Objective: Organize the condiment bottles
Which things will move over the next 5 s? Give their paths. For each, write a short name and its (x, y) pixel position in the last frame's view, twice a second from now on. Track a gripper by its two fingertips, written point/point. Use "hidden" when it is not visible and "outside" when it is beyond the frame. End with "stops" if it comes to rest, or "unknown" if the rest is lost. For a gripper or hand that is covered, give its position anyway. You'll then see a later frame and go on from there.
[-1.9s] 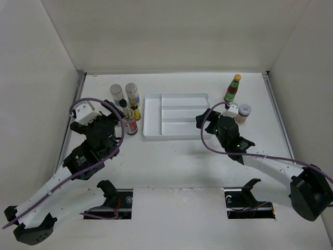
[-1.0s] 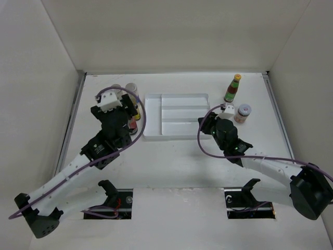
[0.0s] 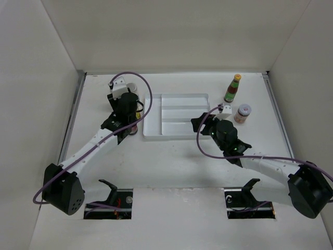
tall clear bottle with red label: (129, 119) (131, 122) (144, 113) (153, 98) (153, 91) stops
small yellow-label bottle: (135, 111) (135, 111) hidden (135, 111) (135, 111) (135, 111) (135, 111) hidden hidden hidden (163, 103)
robot's left gripper: (118, 101)/(125, 99) (115, 105)/(122, 103) (131, 90)/(137, 89) (147, 73)/(153, 73) (149, 72)/(154, 71) (143, 71)/(160, 69) (130, 84)/(140, 81) (129, 104)/(140, 101) (128, 102)/(137, 100) (128, 104)/(134, 102) (161, 91)/(167, 91)

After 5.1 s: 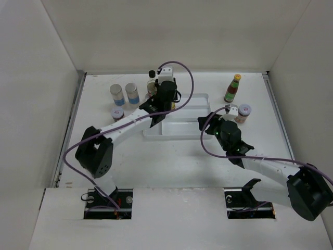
green-label sauce bottle with yellow cap: (233, 89) (233, 89) (233, 89) (233, 89) (233, 89) (233, 89) (229, 87) (211, 82) (205, 90) (203, 92) (203, 92)
robot's left gripper: (166, 88)/(172, 88) (168, 83)/(174, 83) (166, 87)/(180, 86) (174, 79)/(190, 79) (164, 136)/(174, 139) (168, 142)/(180, 146) (173, 141)/(185, 146) (171, 139)/(182, 142) (171, 140)/(182, 143) (171, 140)/(182, 143) (169, 139)/(180, 141)
robot's right gripper: (199, 117)/(208, 119) (200, 118)/(210, 120) (199, 117)/(212, 120) (223, 100)/(227, 102) (229, 81)/(245, 88) (231, 80)/(244, 85) (235, 80)/(242, 83) (209, 72)/(217, 74) (205, 86)/(212, 87) (201, 85)/(216, 88) (235, 93)/(251, 103)

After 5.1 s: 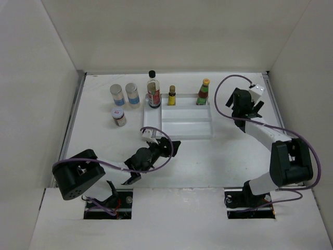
robot's left gripper: (169, 139)/(180, 141) (168, 139)/(179, 141) (169, 141)/(179, 142) (169, 140)/(179, 142) (169, 139)/(179, 140) (155, 129)/(170, 128) (114, 126)/(131, 117) (112, 118)/(128, 110) (113, 115)/(123, 110) (119, 112)/(131, 108) (162, 95)/(174, 94)
robot's right gripper: (235, 101)/(250, 110) (239, 108)/(251, 116) (231, 108)/(243, 114) (200, 104)/(212, 107) (197, 106)/(209, 108) (206, 96)/(223, 101) (208, 119)/(222, 124) (204, 121)/(218, 125) (203, 122)/(217, 126) (204, 121)/(218, 125) (206, 122)/(220, 126)

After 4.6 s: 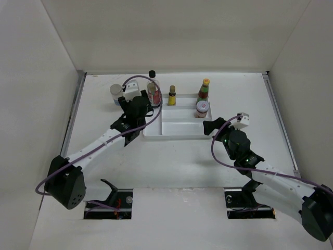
blue-label shaker with silver lid: (118, 95) (118, 95) (118, 95) (118, 95) (118, 95) hidden hidden hidden (162, 116) (169, 119) (174, 120)
robot's left gripper: (131, 103)/(144, 100) (164, 98)/(176, 98) (167, 105)/(178, 105) (166, 104)/(180, 104) (140, 98)/(156, 94) (108, 88)/(122, 78) (109, 93)/(122, 85) (106, 99)/(116, 93) (141, 103)/(152, 100) (167, 108)/(179, 108) (167, 112)/(182, 112)

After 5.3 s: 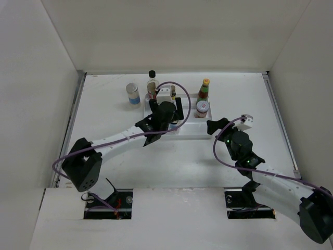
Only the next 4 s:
blue-label shaker with silver lid: (133, 95) hidden (133, 95) (137, 95) (156, 100) (190, 113) (201, 121) (203, 122) (204, 122)
robot's left gripper: (163, 108)/(180, 108) (122, 95)/(138, 87) (124, 89)/(139, 82) (123, 92)/(133, 88) (139, 85)/(152, 82) (192, 98)/(204, 101) (199, 110)/(210, 114) (198, 110)/(216, 116) (157, 93)/(179, 92)
robot's right gripper: (208, 120)/(221, 125) (208, 121)/(221, 126) (206, 123)/(220, 127) (205, 123)/(219, 128) (206, 121)/(219, 126) (230, 117)/(241, 125) (230, 120)/(239, 129) stops

